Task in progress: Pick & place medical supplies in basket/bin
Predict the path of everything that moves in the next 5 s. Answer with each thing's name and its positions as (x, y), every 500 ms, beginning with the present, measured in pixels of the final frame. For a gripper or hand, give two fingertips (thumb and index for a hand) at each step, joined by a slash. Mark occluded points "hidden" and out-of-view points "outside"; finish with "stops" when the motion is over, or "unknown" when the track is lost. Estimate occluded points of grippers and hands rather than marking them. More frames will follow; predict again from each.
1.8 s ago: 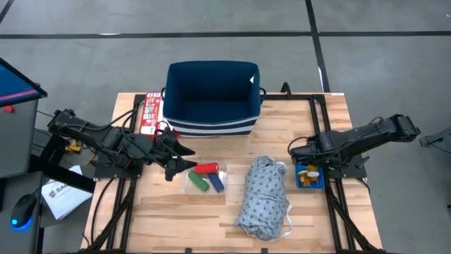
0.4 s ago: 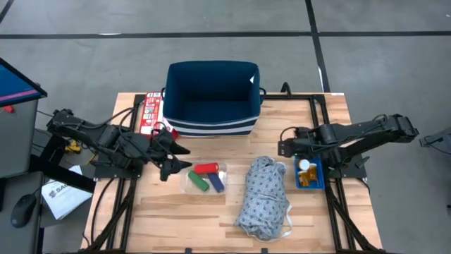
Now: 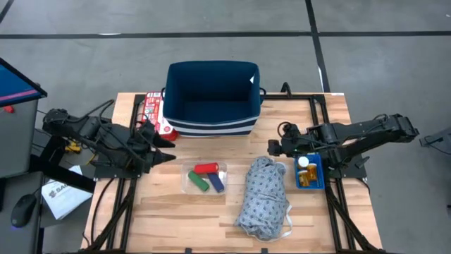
light blue patterned hospital gown: (264, 200) (264, 200) (264, 200) (263, 200) (258, 201) (251, 182) (253, 163) (241, 152) (230, 116) (226, 67) (227, 44)
robot's left gripper: (176, 147)/(177, 157) (178, 151)/(178, 162) (178, 151)/(179, 163) (179, 153)/(178, 165) (181, 157)/(178, 168) (181, 157)/(179, 167) (182, 154)/(180, 164) (186, 154)/(185, 165) (189, 156)/(187, 167) (183, 149)/(180, 160) (181, 149)/(178, 161)
robot's right gripper: (268, 150)/(277, 151) (268, 176)/(277, 177) (277, 200)/(290, 198) (266, 204)/(278, 202) (258, 205)/(266, 202) (255, 190)/(256, 189) (258, 173)/(260, 172) (253, 169)/(254, 168) (238, 133)/(239, 133) (237, 63)/(238, 63) (229, 46)/(231, 46)

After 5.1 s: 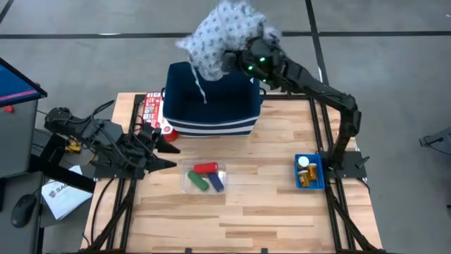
light blue patterned hospital gown: (227, 40) (216, 82) (209, 90) (211, 96) (211, 98) (212, 100) stops
robot's left gripper: (181, 152)/(177, 164) (178, 160)/(172, 172) (177, 161)/(171, 174) (175, 166)/(168, 179) (172, 156)/(167, 170) (155, 135)/(152, 145) (171, 141)/(170, 152) (166, 151)/(164, 157) (174, 160)/(173, 162) (176, 157)/(176, 157) (177, 157)/(177, 157)
robot's right gripper: (227, 51)/(228, 51) (217, 87)/(219, 87) (210, 98)/(211, 98) (213, 103)/(217, 104) (208, 91)/(219, 91) (232, 123)/(241, 117) (251, 134)/(259, 130) (248, 147)/(257, 144) (251, 155)/(259, 152) (253, 159)/(261, 156) (253, 159)/(261, 155)

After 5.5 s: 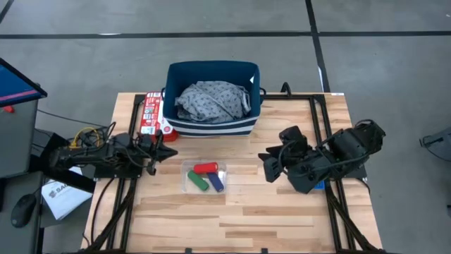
robot's right gripper: (259, 155)/(266, 150) (271, 136)/(276, 129) (242, 148)/(240, 140) (235, 160)/(231, 154) (254, 150)/(252, 144) (275, 132)/(275, 128) (280, 143)/(280, 139) (280, 152)/(280, 147) stops

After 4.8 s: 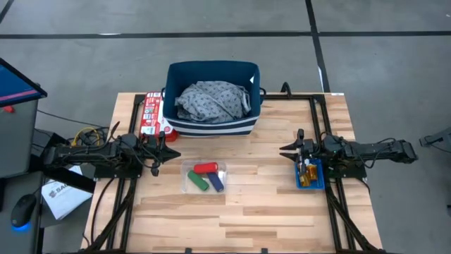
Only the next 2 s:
gloved human hand: outside outside (4, 198)/(13, 193) (7, 204)/(17, 196) (8, 207)/(20, 198)

